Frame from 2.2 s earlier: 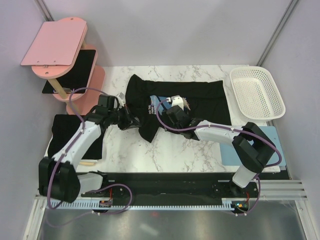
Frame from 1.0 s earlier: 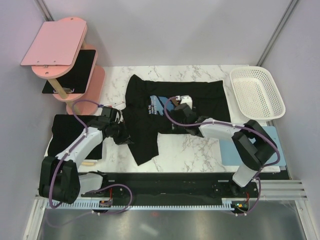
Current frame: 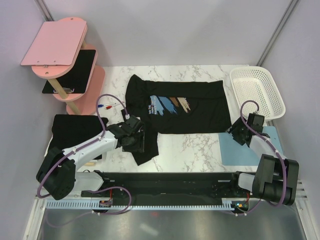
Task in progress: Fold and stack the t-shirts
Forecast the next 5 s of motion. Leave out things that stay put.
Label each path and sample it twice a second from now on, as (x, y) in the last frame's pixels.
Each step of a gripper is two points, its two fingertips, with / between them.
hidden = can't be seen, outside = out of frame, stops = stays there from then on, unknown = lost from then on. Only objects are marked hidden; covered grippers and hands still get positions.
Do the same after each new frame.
robot's left gripper: (133, 150)/(143, 150) (131, 152)/(143, 153) (132, 155)/(144, 156) (132, 155)/(144, 157) (131, 155)/(144, 157) (136, 152)/(148, 153) (132, 162)/(142, 159) (140, 161)/(144, 159) (141, 155)/(141, 155) (140, 152)/(140, 152) (140, 152)/(140, 152)
robot's right gripper: (226, 130)/(233, 137) (227, 134)/(227, 134) (225, 131)/(230, 136) (227, 128)/(230, 133) (223, 128)/(223, 128) (227, 126)/(227, 126) (224, 129)/(224, 129) (224, 128)/(224, 128) (225, 124)/(225, 124) (225, 122)/(231, 128) (227, 129)/(232, 134)

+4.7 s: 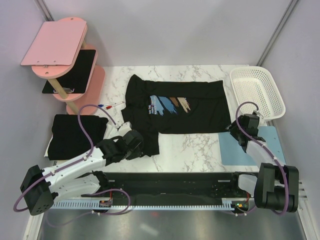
black printed t-shirt: (172, 109) (172, 109) (172, 110) (172, 108) (172, 105) (172, 102) (172, 99) stops
robot's left gripper: (140, 152)/(140, 152) (140, 152)/(140, 152) (139, 151)/(139, 151) (140, 136)/(140, 136) (134, 114)/(134, 114) (134, 97)/(134, 97) (134, 82)/(134, 82) (137, 75)/(137, 75) (137, 74)/(137, 74) (131, 82)/(145, 78) (139, 95)/(149, 92)
robot's right gripper: (227, 126)/(233, 132) (227, 125)/(232, 129) (227, 127)/(227, 127) (228, 120)/(228, 120) (226, 109)/(226, 109) (226, 102)/(226, 102) (222, 99)/(222, 99) (222, 95)/(222, 95) (221, 93)/(222, 93) (211, 86)/(224, 92) (210, 86)/(223, 91)

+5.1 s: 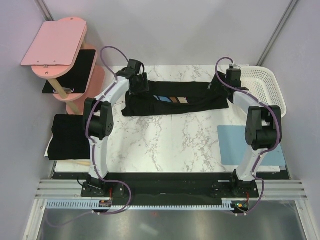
black printed t-shirt: (174, 97) (174, 97) (174, 97) (173, 97) (173, 97) (174, 97) (174, 97) (175, 99) (176, 108) (176, 116) (176, 115)
robot's left gripper: (138, 94)/(148, 92) (142, 94)/(145, 94) (144, 93)/(144, 93) (153, 72)/(153, 72) (149, 79)/(162, 74) (154, 96)/(154, 96) (145, 105)/(145, 105) (142, 106)/(142, 106) (145, 94)/(145, 94) (149, 91)/(149, 91) (169, 114)/(169, 114)
robot's right gripper: (210, 86)/(223, 92) (208, 86)/(221, 92) (210, 86)/(223, 92) (210, 86)/(222, 92) (209, 87)/(221, 92) (200, 81)/(200, 81) (202, 90)/(202, 90) (203, 97)/(203, 97) (194, 123)/(194, 123) (188, 131)/(188, 131) (175, 96)/(175, 96)

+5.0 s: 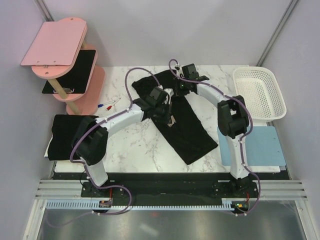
black printed t-shirt: (175, 115) (175, 115) (182, 110) (179, 109) stops
robot's left gripper: (171, 122)/(171, 122) (183, 139)/(183, 139) (182, 148)/(182, 148) (165, 146)/(165, 146) (155, 130)/(168, 132) (134, 140)/(149, 137) (136, 145)/(149, 140) (137, 145)/(150, 140) stops
robot's right gripper: (174, 95)/(174, 95) (173, 94)/(173, 94) (185, 89)/(185, 89) (190, 90)/(190, 90) (185, 87)/(195, 87) (174, 129)/(184, 125) (173, 142)/(182, 138) (171, 148)/(176, 145) (174, 145)/(174, 145) (179, 148)/(179, 148) (176, 150)/(192, 146)

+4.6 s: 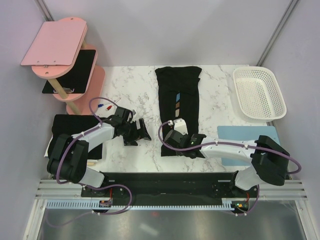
robot's left gripper: (138, 144)/(150, 139) (138, 144)/(151, 139) (141, 146)/(153, 142) (141, 145)/(154, 142) (142, 145)/(154, 142) (142, 145)/(154, 142) (142, 145)/(154, 142) (149, 145)/(158, 142) (161, 152)/(170, 150) (163, 153)/(168, 151) (161, 155)/(161, 155)
robot's right gripper: (180, 148)/(180, 148) (176, 147)/(193, 143) (169, 110)/(179, 107) (168, 110)/(173, 109) (173, 113)/(173, 113) (180, 110)/(180, 110) (183, 114)/(189, 113) (195, 116)/(210, 119) (194, 139)/(205, 143) (191, 149)/(199, 152) (195, 154)/(195, 154)

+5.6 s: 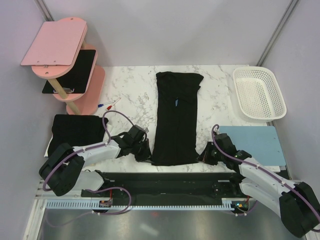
black printed t-shirt: (177, 119) (178, 112) (178, 103) (178, 102) (178, 101) (178, 101) (178, 104) (178, 108) (178, 106) (179, 102) (179, 100)
robot's left gripper: (154, 161)/(154, 161) (162, 145)/(162, 145) (163, 118)/(163, 118) (159, 110)/(169, 108) (149, 118)/(162, 116) (149, 129)/(161, 126) (159, 130)/(159, 130) (161, 143)/(161, 143) (162, 121)/(162, 121) (164, 95)/(164, 95) (164, 83)/(164, 83)
robot's right gripper: (196, 160)/(196, 160) (191, 145)/(191, 145) (186, 113)/(186, 113) (184, 110)/(194, 112) (189, 109)/(203, 112) (190, 127)/(201, 130) (188, 131)/(188, 131) (190, 142)/(190, 142) (191, 125)/(191, 125) (194, 102)/(194, 102) (193, 86)/(193, 86)

